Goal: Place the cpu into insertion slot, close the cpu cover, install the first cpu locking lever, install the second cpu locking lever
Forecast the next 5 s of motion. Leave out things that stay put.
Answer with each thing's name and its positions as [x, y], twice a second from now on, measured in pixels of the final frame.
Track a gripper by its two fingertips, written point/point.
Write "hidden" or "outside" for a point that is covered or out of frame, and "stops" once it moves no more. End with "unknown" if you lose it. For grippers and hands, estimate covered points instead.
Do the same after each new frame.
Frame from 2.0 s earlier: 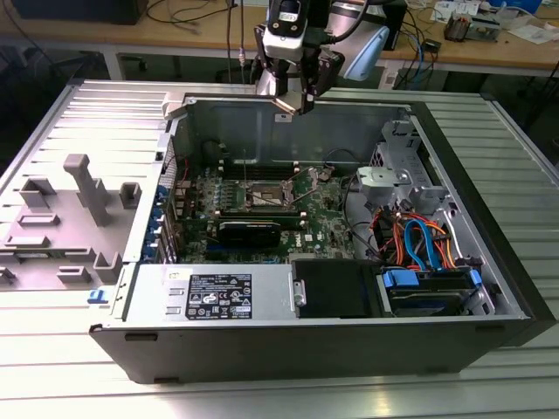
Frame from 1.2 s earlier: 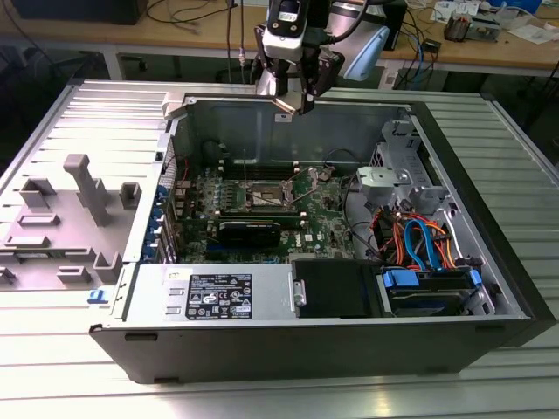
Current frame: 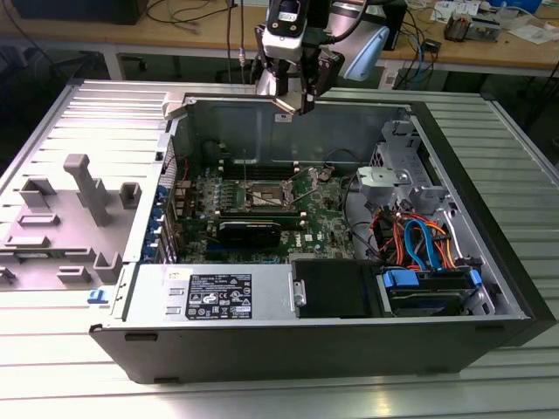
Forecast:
gripper: [305, 110]/[283, 98] [305, 110]/[283, 98] [305, 110]/[284, 98] [304, 111]/[284, 98] [303, 111]/[283, 98] [303, 111]/[283, 98] [303, 111]/[283, 98] [303, 111]/[283, 98] [304, 115]/[284, 102] [303, 119]/[285, 106] [299, 121]/[282, 107]

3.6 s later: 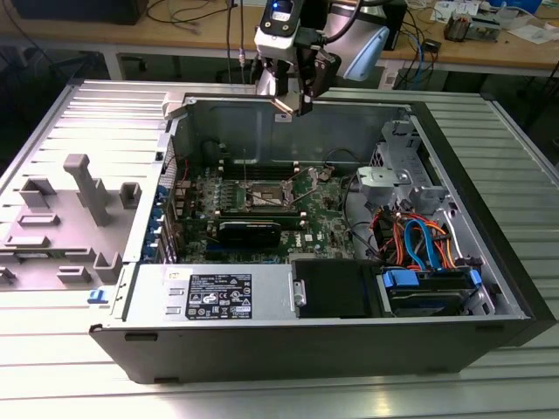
silver CPU chip: [290, 103] [289, 106] [289, 108] [288, 111] [287, 113] [287, 115] [286, 116] [286, 117] [286, 118] [286, 120] [286, 124]
gripper: [303, 111]/[283, 98] [304, 116]/[284, 103] [303, 120]/[285, 106] [299, 121]/[282, 107] [296, 123]/[282, 109] [295, 125]/[282, 110] [294, 127]/[283, 111] [294, 127]/[283, 111] [294, 127]/[283, 111] [293, 129]/[284, 113] [291, 132]/[284, 116]

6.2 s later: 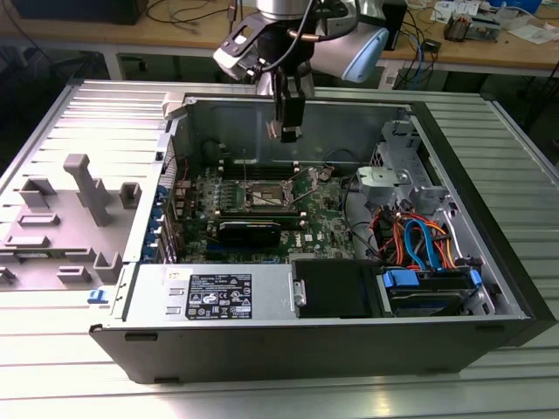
silver CPU chip: [284, 130] [282, 135] [280, 140] [279, 146] [278, 148] [278, 149] stops
gripper: [287, 140]/[283, 124] [285, 147]/[282, 130] [283, 149]/[280, 133] [281, 156]/[278, 139] [279, 159]/[277, 142] [279, 159]/[277, 142] [279, 159]/[277, 142] stops

